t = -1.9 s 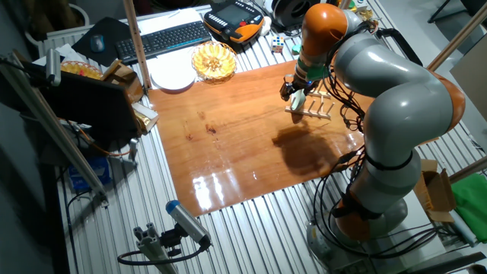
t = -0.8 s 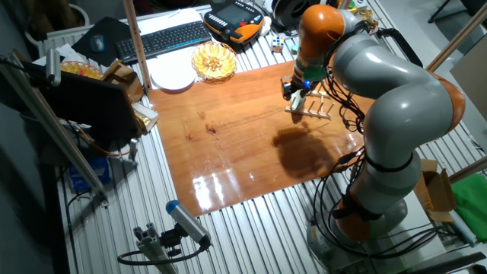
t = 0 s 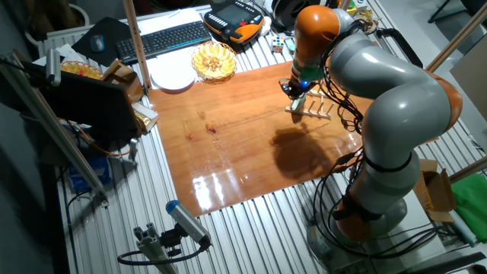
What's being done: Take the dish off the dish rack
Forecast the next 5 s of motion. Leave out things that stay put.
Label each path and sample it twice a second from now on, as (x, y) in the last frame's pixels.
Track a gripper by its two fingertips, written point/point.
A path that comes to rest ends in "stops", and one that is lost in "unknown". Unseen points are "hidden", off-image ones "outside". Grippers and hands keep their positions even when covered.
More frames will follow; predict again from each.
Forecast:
robot gripper: (293, 98)/(298, 97) (294, 98)/(299, 97) (295, 94)/(300, 94) (295, 92)/(300, 92) stops

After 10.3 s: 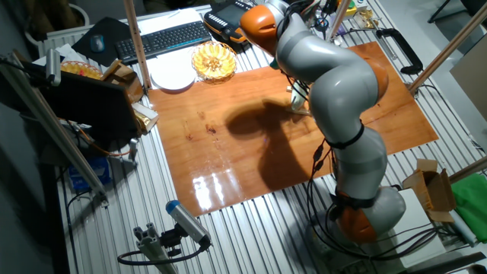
robot gripper: (297, 84)/(301, 83) (297, 84)/(301, 83) (297, 84)/(301, 83) (297, 84)/(301, 83) (296, 85)/(301, 83) (296, 86)/(301, 84) (296, 86)/(301, 84) (294, 87)/(299, 84) (292, 88)/(296, 86) (289, 88)/(294, 85) (286, 89)/(291, 87)

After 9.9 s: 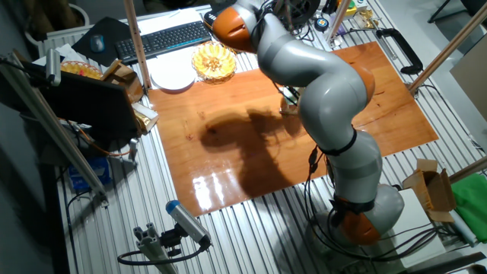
pale green plate: (291, 90) (285, 89) (280, 89) (273, 90) (266, 92) (259, 97) (256, 99) (253, 101) (251, 103) (250, 106) (250, 108)
robot gripper: (289, 81)/(294, 79) (286, 79)/(291, 79) (283, 78)/(287, 79) (279, 78)/(283, 79) (274, 81)/(278, 84) (270, 87)/(273, 89) (269, 90)/(272, 92) (269, 93)/(272, 95) (268, 95)/(271, 98) (267, 98)/(269, 102) (266, 101)/(269, 104)

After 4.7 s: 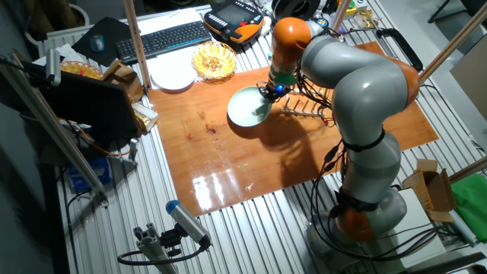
robot gripper: (266, 100)/(269, 103) (266, 102)/(269, 105) (266, 103)/(269, 106) (266, 104)/(269, 107) (266, 104)/(269, 107) (263, 100)/(271, 107) (262, 95)/(270, 104) (269, 86)/(278, 95) (276, 79)/(285, 89) (286, 75)/(294, 86) (289, 74)/(296, 85)

